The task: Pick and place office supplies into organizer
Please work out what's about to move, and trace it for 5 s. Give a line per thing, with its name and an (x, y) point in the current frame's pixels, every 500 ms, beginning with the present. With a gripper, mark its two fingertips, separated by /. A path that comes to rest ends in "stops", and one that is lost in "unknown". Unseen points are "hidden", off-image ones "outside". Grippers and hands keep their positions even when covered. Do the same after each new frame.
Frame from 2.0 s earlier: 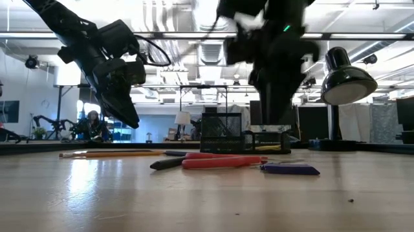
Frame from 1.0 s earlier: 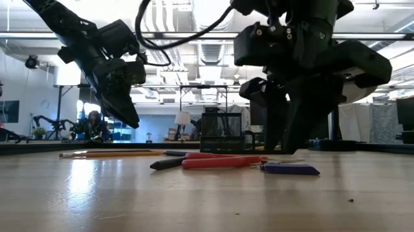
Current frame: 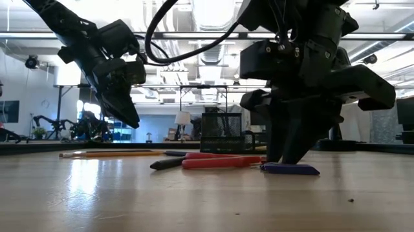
purple eraser: (291, 169) (291, 169) (291, 169) (291, 169) (291, 169) (291, 168) (291, 168) (290, 163) (290, 158) (314, 167) (323, 170)
small binder clip: (259, 167) (259, 167) (259, 167) (259, 167) (259, 167) (259, 167) (259, 167) hidden hidden (225, 127) hidden
robot's right gripper: (280, 168)/(269, 165) (277, 168)/(271, 167) (243, 118)/(242, 118) (224, 132)/(227, 132) (213, 121)/(220, 122) (267, 124)/(267, 127) (262, 163)/(270, 161) (266, 175)/(274, 173) (271, 178)/(273, 178) (239, 111)/(243, 111) (225, 139)/(229, 139)

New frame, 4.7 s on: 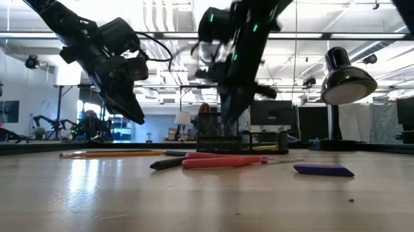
robot's right gripper: (224, 125)/(228, 125) (222, 139)/(228, 139) (223, 126)/(235, 125) (223, 139)/(237, 139) (226, 127)/(240, 126) (233, 113)/(235, 108) (226, 116)/(230, 110) (233, 119)/(237, 112) (232, 115)/(234, 108) (225, 124)/(226, 117) (227, 116)/(227, 107)

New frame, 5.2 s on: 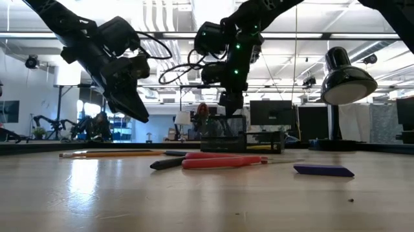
purple eraser: (323, 170) (323, 170) (323, 170) (323, 170) (323, 170) (323, 170) (323, 170) (325, 170) (325, 170) (280, 144) (248, 125)
robot's left gripper: (146, 119)/(146, 115) (154, 112)/(154, 107) (153, 112)/(154, 108) (153, 113)/(153, 109) (153, 113)/(153, 109) (152, 114)/(153, 110) (149, 123)/(149, 120) (149, 124)/(149, 120) (149, 124)/(149, 120) (148, 123)/(148, 120) (146, 119)/(145, 116)
robot's right gripper: (228, 117)/(229, 109) (225, 113)/(231, 106) (228, 123)/(232, 118) (231, 115)/(235, 108) (230, 104)/(236, 100) (278, 115)/(293, 118) (314, 138)/(313, 138) (319, 171)/(319, 168) (330, 182)/(323, 178) (287, 155)/(289, 155) (230, 116)/(231, 116)

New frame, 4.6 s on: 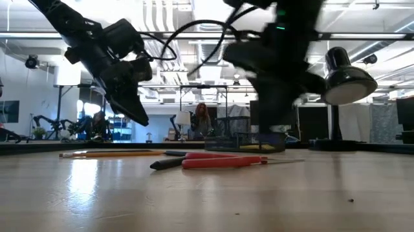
purple eraser: (269, 138) (242, 121) hidden hidden hidden hidden hidden hidden hidden hidden hidden
robot's left gripper: (145, 123)/(145, 119) (144, 121)/(144, 117) (145, 122)/(144, 118) (140, 125)/(140, 122) (139, 127)/(138, 124) (139, 126)/(138, 124) (140, 126)/(139, 123) (142, 125)/(141, 122) (142, 125)/(141, 122) (137, 127)/(136, 125) (110, 125)/(109, 121)
robot's right gripper: (262, 131)/(264, 132) (231, 116)/(231, 116) (218, 132)/(233, 137) (218, 141)/(234, 141) (229, 158)/(246, 157) (229, 161)/(235, 161) (223, 111)/(226, 111) (233, 124)/(235, 123) (227, 122)/(229, 122) (204, 106)/(208, 111) (182, 134)/(189, 137)

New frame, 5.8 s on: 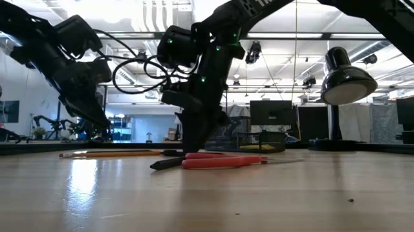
dark pen: (191, 153) (191, 154) (190, 154) (195, 145) (205, 122) (216, 99) (227, 103) (234, 116) hidden hidden hidden
robot's left gripper: (105, 125)/(105, 121) (110, 127)/(110, 124) (111, 131)/(111, 128) (113, 128)/(113, 124) (113, 128)/(113, 125) (121, 118)/(122, 115) (126, 114)/(126, 111) (125, 115)/(126, 112) (125, 115)/(126, 112) (122, 118)/(122, 115) (123, 120)/(125, 115)
robot's right gripper: (186, 154)/(190, 154) (187, 145)/(191, 145) (193, 157)/(197, 156) (195, 160)/(196, 159) (178, 122)/(178, 123) (207, 88)/(208, 88) (228, 106)/(229, 106) (231, 118)/(234, 117) (223, 106)/(233, 106) (207, 139)/(214, 140) (189, 127)/(195, 129)

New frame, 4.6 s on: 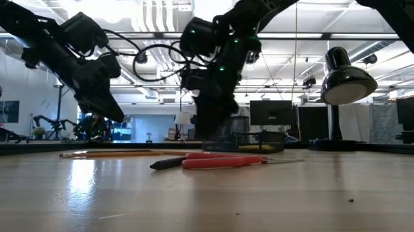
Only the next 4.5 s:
yellow pencil: (182, 153) (182, 153) (182, 153) (182, 153) (182, 153) (182, 153) (183, 151) (187, 143) stops
robot's left gripper: (121, 119)/(122, 115) (127, 123)/(129, 120) (153, 135)/(153, 135) (145, 139)/(145, 139) (150, 145)/(150, 145) (147, 147)/(147, 147) (147, 150)/(147, 150) (149, 152)/(149, 152) stops
robot's right gripper: (197, 138)/(204, 138) (195, 117)/(198, 118) (233, 66)/(233, 66) (245, 73)/(246, 73) (244, 73)/(244, 74) (244, 74)/(244, 74) (244, 74)/(244, 74) (243, 74)/(243, 74) (225, 90)/(230, 93) (225, 126)/(230, 127)

